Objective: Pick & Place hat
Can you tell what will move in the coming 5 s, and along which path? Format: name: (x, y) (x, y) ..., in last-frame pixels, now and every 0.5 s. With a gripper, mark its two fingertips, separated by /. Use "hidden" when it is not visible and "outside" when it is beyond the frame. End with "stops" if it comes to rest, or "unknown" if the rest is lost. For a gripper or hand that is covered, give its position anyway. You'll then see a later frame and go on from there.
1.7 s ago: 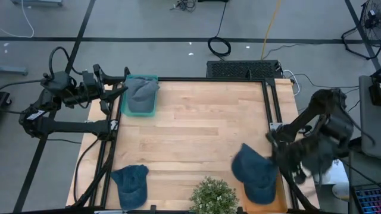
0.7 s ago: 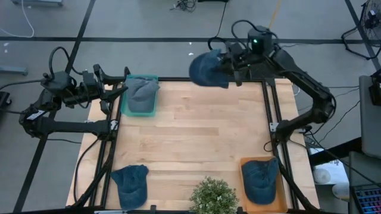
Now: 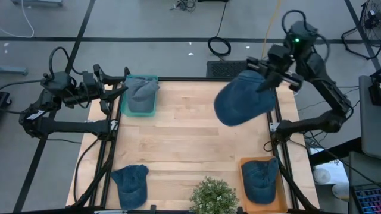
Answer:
dark blue baseball cap: (245, 99) (243, 109) (241, 119) (248, 134) (267, 157) (275, 178) (277, 189) (274, 191) (269, 189) (266, 187) (264, 186)
robot's right gripper: (257, 91)/(257, 91) (235, 91)/(235, 91) (246, 114)/(246, 114) (251, 137)/(251, 137) (264, 157)/(264, 157) (272, 181)/(272, 181) (280, 200)/(280, 200) (279, 204)/(279, 204) (278, 200)/(278, 200) (274, 193)/(274, 193) (270, 189)/(270, 187)

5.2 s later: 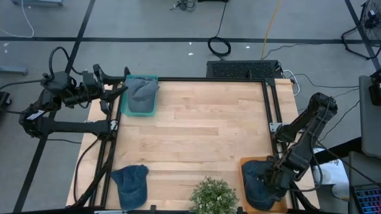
dark blue baseball cap: (263, 186) (263, 181) (262, 184) (262, 184) (261, 178) stops
orange plastic tray: (263, 185) (263, 185) (263, 185) (263, 185) (263, 180) (261, 177) stops
robot's right gripper: (266, 188)/(266, 183) (257, 180)/(258, 173) (257, 194)/(254, 189) (270, 208)/(270, 208) (268, 178)/(268, 178) (262, 178)/(262, 178) (265, 183)/(265, 183) (263, 179)/(263, 179) (243, 168)/(243, 168) (225, 152)/(225, 152) (228, 111)/(228, 111)

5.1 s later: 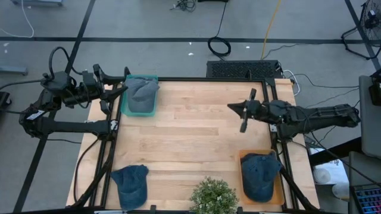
dark blue baseball cap: (130, 186) (130, 186) (130, 186) (130, 186) (130, 186) (130, 186) (130, 186) (131, 187) (133, 184) (136, 180) (150, 143)
robot's left gripper: (128, 78)/(130, 87) (128, 78)/(130, 87) (128, 78)/(130, 86) (140, 98)/(140, 105) (140, 152)/(141, 159) (137, 177)/(141, 183) (128, 184)/(133, 190) (127, 183)/(130, 189) (130, 186)/(131, 190) (134, 183)/(134, 183) (142, 146)/(142, 146)
robot's right gripper: (228, 105)/(228, 105) (224, 106)/(224, 106) (221, 116)/(221, 116) stops

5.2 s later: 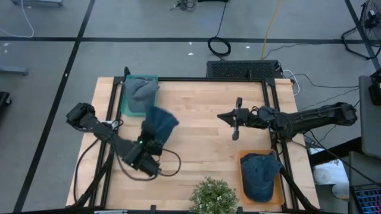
dark blue baseball cap: (158, 125) (169, 106) (174, 104) (177, 105) stops
robot's left gripper: (152, 132)/(152, 132) (164, 112)/(164, 112) (172, 117)/(172, 117) (173, 116)/(173, 116) stops
robot's right gripper: (218, 116)/(218, 116) (202, 101)/(203, 100) (194, 100)/(194, 92) (192, 108)/(190, 101) stops

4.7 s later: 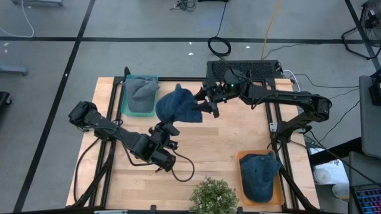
dark blue baseball cap: (178, 106) (179, 105) (180, 106) (194, 119) (190, 116) (208, 111) (224, 130) (241, 165) (255, 177) (263, 190) (265, 189)
robot's left gripper: (174, 115)/(174, 115) (174, 113)/(174, 113) (174, 114)/(174, 114) (175, 114)/(174, 115) (176, 122)/(175, 124) (165, 113)/(166, 116) (159, 112)/(159, 115) (154, 113)/(154, 116) (149, 118)/(149, 121) (146, 125)/(145, 127) (147, 116)/(147, 119)
robot's right gripper: (192, 108)/(189, 100) (192, 109)/(190, 104) (191, 108)/(191, 107) (192, 109)/(192, 108) (193, 109)/(193, 109) (205, 113)/(205, 113) (224, 135)/(224, 135) (245, 164)/(245, 164) (262, 183)/(262, 183) (273, 198)/(273, 197) (274, 193)/(274, 192)

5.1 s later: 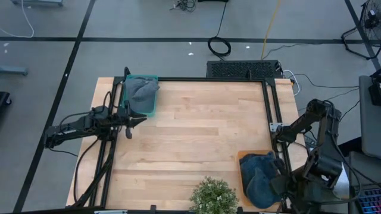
dark blue baseball cap: (266, 189) (266, 188) (266, 187) (266, 187) (265, 185) (264, 183) (264, 181) (263, 181) stops
robot's right gripper: (274, 192)/(274, 192) (276, 184)/(275, 184) (271, 193)/(271, 193) (271, 196)/(271, 196) (269, 192)/(269, 192) (266, 183)/(267, 179) (265, 172)/(266, 166) (267, 184)/(267, 184) (263, 174)/(263, 174) (258, 166)/(258, 166) (240, 169)/(240, 169)

